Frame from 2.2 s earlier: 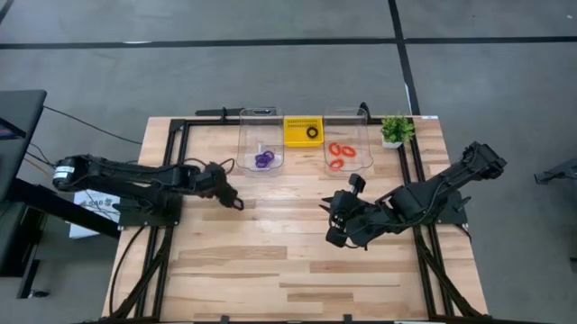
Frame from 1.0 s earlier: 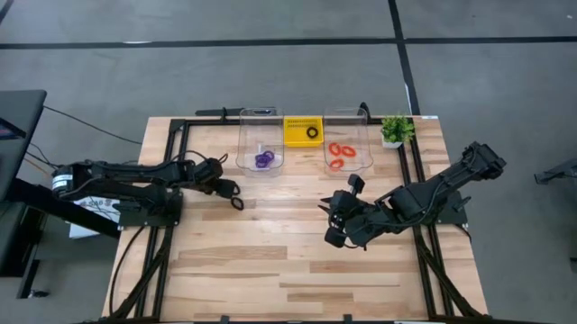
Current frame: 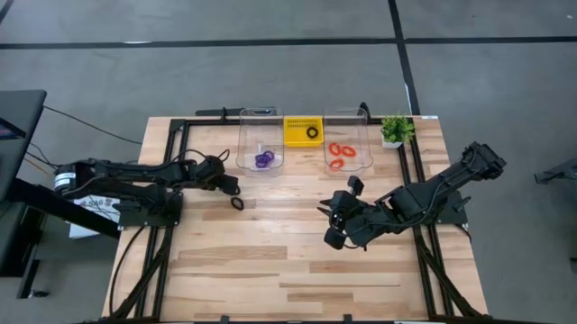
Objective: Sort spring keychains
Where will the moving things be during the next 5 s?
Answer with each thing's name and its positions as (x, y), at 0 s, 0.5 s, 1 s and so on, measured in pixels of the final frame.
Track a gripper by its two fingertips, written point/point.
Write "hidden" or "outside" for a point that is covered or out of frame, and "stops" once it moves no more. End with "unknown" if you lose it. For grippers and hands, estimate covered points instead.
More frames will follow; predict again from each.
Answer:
black spring keychain: (234, 190) hidden hidden (259, 187) (269, 188) (289, 191) (289, 193) (289, 194) (290, 193) (291, 185) (293, 166)
robot's left gripper: (226, 181)/(231, 182) (227, 181)/(228, 181) (236, 185)/(236, 185) (255, 178)/(255, 178) (255, 175)/(255, 176) (284, 182)/(284, 182) (284, 183)/(284, 183) (284, 185)/(284, 185) (284, 185)/(284, 186) (278, 185)/(278, 188) (258, 186)/(258, 191)
robot's right gripper: (318, 208)/(320, 204) (318, 208)/(320, 204) (313, 206)/(315, 202) (296, 205)/(298, 200) (283, 192)/(284, 188) (282, 197)/(283, 190) (290, 193)/(292, 188) (290, 185)/(292, 180) (288, 189)/(288, 189) (285, 183)/(285, 183) (293, 160)/(293, 160)

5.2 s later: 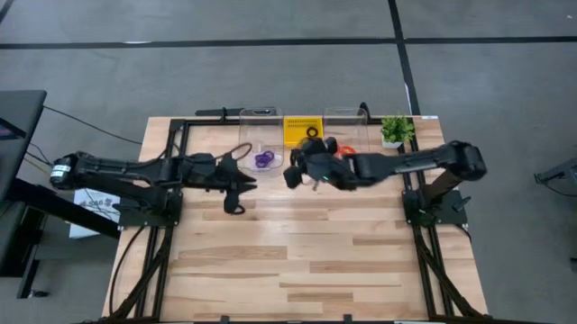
black spring keychain: (294, 158) hidden hidden hidden hidden hidden (296, 134) stops
robot's left gripper: (256, 182)/(257, 186) (250, 153)/(252, 157) (247, 146)/(250, 150) (248, 152)/(250, 155) (246, 167)/(248, 171) (226, 179)/(226, 183) (223, 197)/(225, 201) (222, 206)/(223, 210) (224, 206)/(225, 210) (225, 209)/(226, 212) (225, 211)/(226, 215)
robot's right gripper: (292, 151)/(292, 151) (308, 123)/(308, 123) (303, 119)/(303, 119) (298, 127)/(302, 123) (286, 130)/(291, 126) (283, 175)/(285, 168) (276, 198)/(279, 191) (274, 190)/(277, 183) stops

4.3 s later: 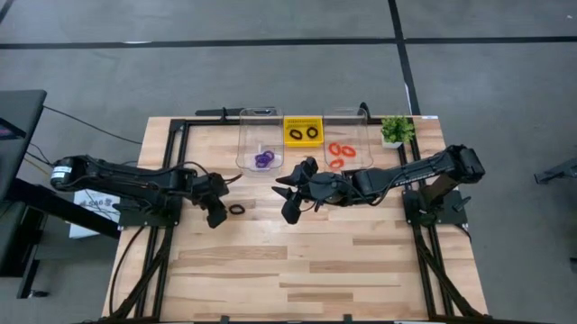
black spring keychain: (236, 209) (237, 208) (237, 208) (237, 208) (247, 199) (257, 191) (261, 185) (261, 181) (261, 178) stops
robot's left gripper: (224, 209)/(226, 212) (225, 210)/(226, 214) (226, 210)/(227, 213) (228, 209)/(228, 209) (239, 206)/(239, 206) (251, 188)/(251, 188) (255, 183)/(255, 183) (254, 181)/(254, 181) stops
robot's right gripper: (272, 187)/(276, 181) (272, 187)/(275, 181) (272, 188)/(275, 181) (272, 188)/(275, 182) (272, 194)/(275, 188) (270, 201)/(273, 194) (269, 194)/(272, 188) (258, 187)/(261, 181) (261, 186)/(264, 177) (261, 184)/(264, 176) (263, 173)/(265, 167)

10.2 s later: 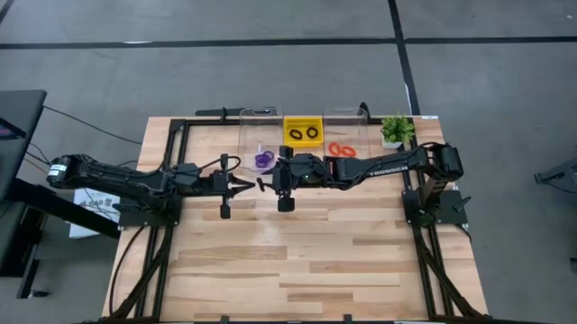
robot's left gripper: (255, 185)/(255, 185) (255, 184)/(255, 185) (255, 184)/(255, 185) (255, 184)/(255, 184) (255, 183)/(255, 183) (255, 182)/(255, 182) (254, 173)/(255, 178) (248, 155)/(250, 159) (239, 137)/(242, 140) (234, 130)/(237, 133) (235, 132)/(238, 135)
robot's right gripper: (261, 183)/(262, 175) (259, 189)/(259, 180) (258, 188)/(258, 180) (258, 186)/(258, 177) (259, 182)/(259, 181) (259, 181)/(259, 181) (262, 178)/(262, 178) (279, 147)/(279, 147) (298, 121)/(298, 121) (302, 115)/(302, 115) (303, 117)/(303, 117)

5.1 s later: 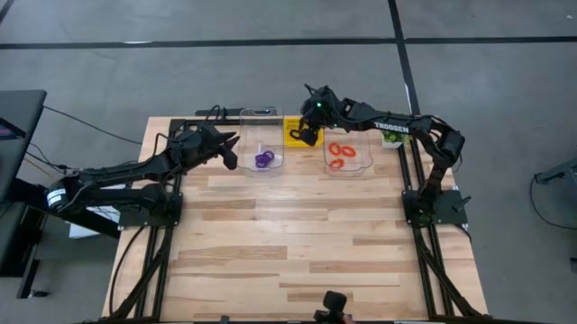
robot's left gripper: (236, 133)/(239, 136) (241, 142)/(243, 145) (223, 136)/(225, 139) (198, 145)/(198, 149) (211, 160)/(211, 163) (222, 170)/(223, 173) (229, 187)/(228, 191) (233, 196)/(233, 198) (234, 190)/(234, 193) stops
robot's right gripper: (303, 118)/(303, 118) (303, 122)/(305, 118) (306, 119)/(308, 116) (326, 111)/(328, 107) (337, 154)/(338, 150) (339, 184)/(340, 181) (351, 190)/(353, 187) (353, 187)/(355, 184) (354, 203)/(353, 198) (363, 202)/(361, 198) (360, 196)/(360, 192)

